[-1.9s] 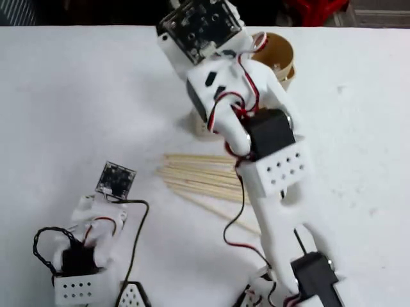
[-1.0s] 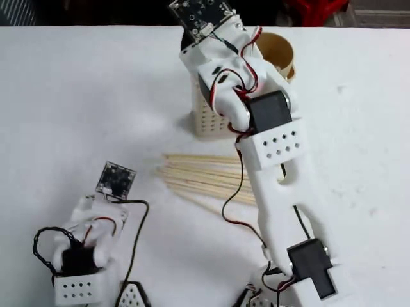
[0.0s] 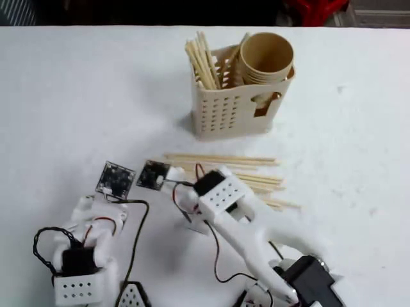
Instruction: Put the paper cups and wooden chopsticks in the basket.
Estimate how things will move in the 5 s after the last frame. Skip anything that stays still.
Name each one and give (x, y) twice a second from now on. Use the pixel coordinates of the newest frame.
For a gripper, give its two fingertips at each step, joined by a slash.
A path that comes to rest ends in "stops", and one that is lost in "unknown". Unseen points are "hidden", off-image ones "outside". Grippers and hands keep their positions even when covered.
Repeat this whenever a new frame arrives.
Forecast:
wooden chopstick: (225, 217) (225, 208) (225, 202) (227, 200) (227, 200) (227, 200) hidden (194, 35) (214, 40) (213, 65) (212, 70)
right gripper: (194, 210)/(202, 198) (198, 203)/(204, 193) (202, 197)/(206, 192) (204, 198)/(212, 187) (201, 198)/(207, 190) (205, 197)/(209, 192) (206, 187)/(210, 183) (187, 53)/(193, 49) (205, 13)/(211, 10) (212, 53)/(228, 49) (198, 158)/(209, 147)

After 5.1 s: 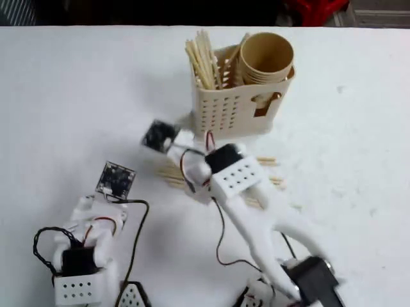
wooden chopstick: (238, 194) (232, 191) hidden hidden hidden hidden hidden (209, 77) stops
right gripper: (194, 182)/(203, 169) (195, 184)/(201, 175) (196, 173)/(201, 166) (196, 163)/(202, 157) (195, 131)/(206, 125) (193, 85)/(214, 77) (191, 40)/(222, 29) (191, 123)/(211, 110) (193, 195)/(202, 182) (196, 196)/(202, 188) (197, 184)/(202, 179)

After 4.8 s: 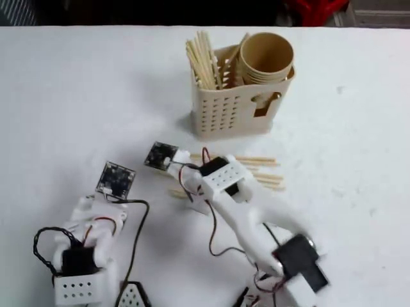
wooden chopstick: (225, 200) hidden (216, 42) (225, 41) (224, 48) (220, 58) (215, 67) stops
wooden chopstick: (222, 197) (222, 200) (222, 200) (222, 200) (222, 200) (222, 200) (222, 200) (222, 196) (221, 139) (224, 77) (228, 51)
right gripper: (198, 197)/(202, 191) (196, 165)/(201, 160) (200, 40)/(207, 37) (214, 14)/(221, 12) (213, 63)/(219, 60) (207, 123)/(213, 118) (202, 183)/(206, 176) (202, 190)/(206, 184) (202, 116)/(209, 112) (209, 48)/(217, 45) (217, 32)/(227, 29)

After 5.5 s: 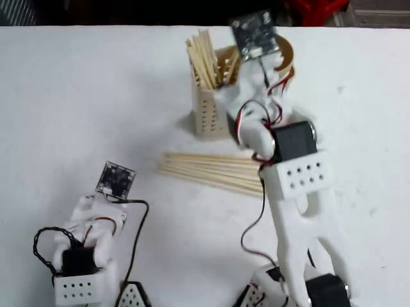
wooden chopstick: (221, 182) (222, 180) (222, 178) (215, 144) (204, 87) (197, 52) hidden (233, 94) stops
wooden chopstick: (223, 175) (222, 174) (221, 174) (221, 173) (221, 173) (221, 173) (221, 173) (221, 173) (221, 173) (216, 169) hidden
wooden chopstick: (213, 182) (213, 182) (213, 182) (214, 184) (214, 186) (214, 187) (214, 187) (214, 187) (214, 187) (215, 188) (216, 192)
right gripper: (221, 84)/(239, 79) (210, 123)/(222, 117) (199, 161)/(205, 154) (193, 141)/(199, 134) (192, 82)/(200, 77) (196, 47)/(207, 44) (207, 51)/(224, 46) (194, 133)/(207, 122) (190, 169)/(199, 157) (191, 167)/(196, 160) (192, 162)/(196, 156)

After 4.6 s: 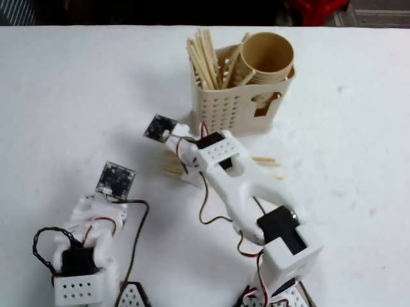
wooden chopstick: (215, 168) hidden hidden (232, 40) (233, 49) (230, 69) (227, 82) stops
wooden chopstick: (215, 188) (216, 192) (217, 195) (217, 195) (217, 195) (217, 195) (217, 195) (218, 197) (221, 199) stops
wooden chopstick: (217, 182) (217, 187) (218, 189) (218, 189) (218, 189) (218, 189) (218, 189) (219, 191) stops
right gripper: (192, 166)/(195, 160) (192, 161)/(196, 155) (188, 127)/(193, 122) (212, 26)/(219, 24) (217, 13)/(231, 9) (203, 107)/(216, 98) (195, 181)/(204, 169) (198, 185)/(204, 177) (199, 182)/(203, 176) stops

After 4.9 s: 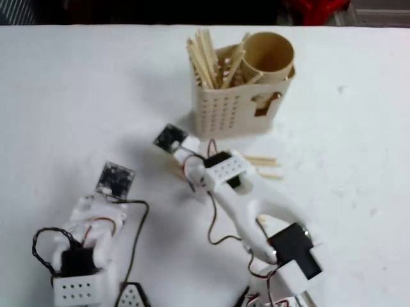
wooden chopstick: (221, 199) (220, 200) (219, 203) (219, 203) (219, 203) (219, 203) (219, 203) (219, 203) hidden hidden (201, 55)
right gripper: (199, 182)/(203, 176) (199, 180)/(202, 175) (218, 168)/(223, 164) (219, 116)/(225, 112) (218, 76)/(227, 72) (210, 105)/(224, 97) (196, 186)/(205, 174) (194, 186)/(202, 175) (197, 179)/(201, 174) (195, 113)/(201, 109) (195, 50)/(203, 47)

